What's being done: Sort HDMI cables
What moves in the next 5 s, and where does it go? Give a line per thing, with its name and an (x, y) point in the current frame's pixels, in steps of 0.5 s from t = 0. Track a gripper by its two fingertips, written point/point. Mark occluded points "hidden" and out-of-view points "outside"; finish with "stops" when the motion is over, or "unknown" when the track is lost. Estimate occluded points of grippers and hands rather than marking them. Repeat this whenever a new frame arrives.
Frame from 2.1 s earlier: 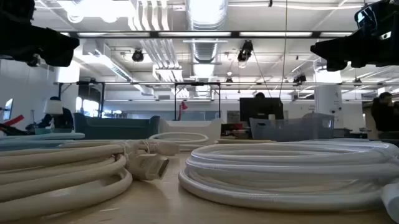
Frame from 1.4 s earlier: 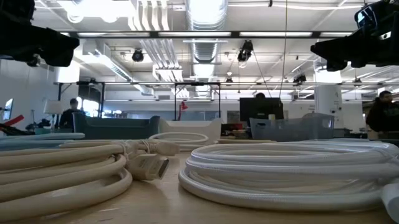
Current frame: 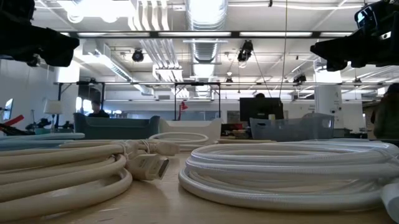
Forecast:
robot's left gripper: (77, 49)/(59, 43) (77, 49)/(59, 43) (77, 49)/(59, 43) (77, 49)/(59, 43) (77, 49)/(59, 43) (77, 49)/(59, 43) (77, 49)/(59, 43) (80, 42)/(63, 34) (82, 23)/(67, 12) (93, 26)/(88, 16) (102, 17)/(100, 7)
robot's right gripper: (315, 47)/(311, 49) (314, 47)/(312, 49) (315, 47)/(311, 49) (314, 47)/(312, 49) (315, 47)/(311, 49) (314, 47)/(312, 49) (315, 47)/(311, 49) (315, 44)/(312, 47) (313, 35)/(311, 37) (306, 34)/(306, 39) (295, 16)/(295, 23)

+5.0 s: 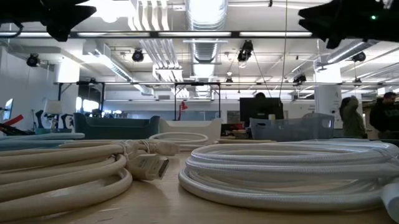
beige coiled HDMI cable: (112, 151) (112, 151) (112, 151) (112, 151) (112, 151) (123, 128) (141, 91) (125, 80) (110, 106) (105, 113) (104, 116)
robot's left gripper: (102, 17)/(100, 7) (117, 47)/(119, 38) (129, 82)/(130, 78) (126, 135)/(126, 137) (124, 147)/(124, 151) (141, 122)/(141, 123) (137, 67)/(138, 68) (117, 61)/(118, 63) (105, 87)/(106, 88) (101, 91)/(104, 94) (99, 90)/(104, 96)
robot's right gripper: (295, 16)/(295, 23) (258, 57)/(260, 62) (236, 66)/(240, 69) (226, 83)/(231, 85) (223, 86)/(228, 88) stops

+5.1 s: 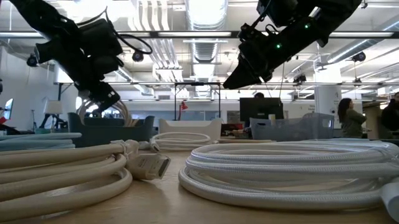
beige coiled HDMI cable: (104, 117) (104, 122) (105, 127) (105, 129) (105, 129) hidden hidden hidden (105, 129) stops
beige coiled HDMI cable: (70, 179) (70, 179) (70, 179) (70, 179) (70, 179) (70, 178) (73, 168) (97, 125) (120, 82) (118, 88) (110, 105)
robot's left gripper: (99, 90)/(105, 96) (113, 84)/(120, 91) (149, 78)/(148, 69) (142, 82)/(132, 68) (111, 136)/(93, 117) (107, 162)/(89, 151) (93, 156)/(92, 156) (112, 124)/(112, 124) (120, 55)/(120, 55) (110, 62)/(111, 62) (100, 90)/(101, 91)
robot's right gripper: (224, 87)/(228, 88) (224, 87)/(228, 88) (224, 87)/(229, 89) (223, 104)/(228, 104) (225, 129)/(231, 129) (224, 126)/(230, 126) (224, 126)/(229, 128) stops

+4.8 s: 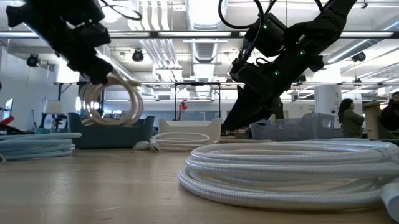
beige coiled HDMI cable: (112, 100) (107, 113) (107, 123) stops
beige coiled HDMI cable: (245, 146) (245, 146) (245, 146) (245, 146) (245, 146) (241, 138) (225, 112) (218, 98) (219, 92) (216, 84) (211, 77)
robot's left gripper: (103, 80)/(104, 81) (97, 90)/(99, 92) (96, 86)/(101, 91) (114, 76)/(120, 79) (131, 76)/(137, 75) (149, 77)/(154, 70) (174, 83)/(179, 73) (183, 81)/(187, 71) (183, 78)/(187, 68) (183, 77)/(187, 67) (186, 71)/(189, 61)
robot's right gripper: (225, 126)/(229, 130) (225, 126)/(229, 130) (225, 126)/(228, 130) (234, 139)/(234, 142) (238, 158)/(237, 158) (233, 141)/(233, 141) (214, 116)/(213, 116) (204, 99)/(204, 99) (207, 98)/(208, 97) (206, 94)/(206, 93) (199, 86)/(199, 85)

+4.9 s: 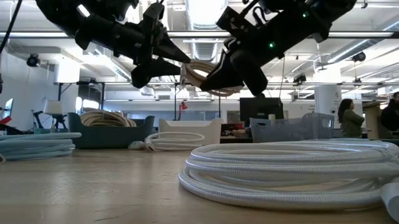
beige coiled HDMI cable: (211, 78) (210, 75) (195, 88) (142, 87) (117, 98) (115, 104) (112, 106) (103, 113) (99, 117) stops
robot's left gripper: (185, 72)/(189, 62) (188, 65)/(189, 62) (174, 74)/(175, 72) (119, 69)/(121, 68) (98, 80)/(100, 79) (103, 84)/(104, 83) (96, 89)/(98, 88) (84, 91)/(90, 92) (98, 75)/(104, 75) (136, 60)/(140, 55) (137, 73)/(142, 69)
robot's right gripper: (201, 87)/(201, 86) (199, 87)/(199, 85) (198, 87)/(199, 84) (199, 88)/(200, 85) (199, 88)/(200, 85) (199, 88)/(200, 85) (199, 88)/(200, 85) (199, 88)/(200, 86) (199, 88)/(200, 85) (188, 93)/(191, 91) (173, 132)/(177, 128)

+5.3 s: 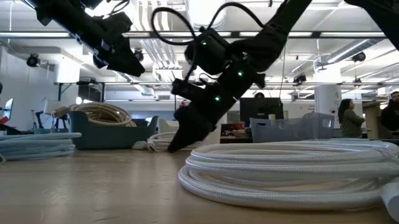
white coiled HDMI cable: (176, 142) (180, 137) (199, 108) (212, 74) (201, 99) (195, 111) (195, 114) (195, 123) (195, 126) stops
robot's left gripper: (137, 75)/(142, 71) (137, 78)/(143, 74) (138, 88)/(144, 84) (139, 97)/(145, 94) stops
robot's right gripper: (171, 154)/(176, 150) (174, 152)/(174, 152) (194, 102)/(194, 102) (199, 78)/(200, 78) (184, 93)/(185, 93) (179, 105)/(181, 105) (179, 107)/(181, 107) (174, 106)/(182, 106) (183, 89)/(188, 90) (224, 88)/(224, 91) (258, 97)/(252, 108)

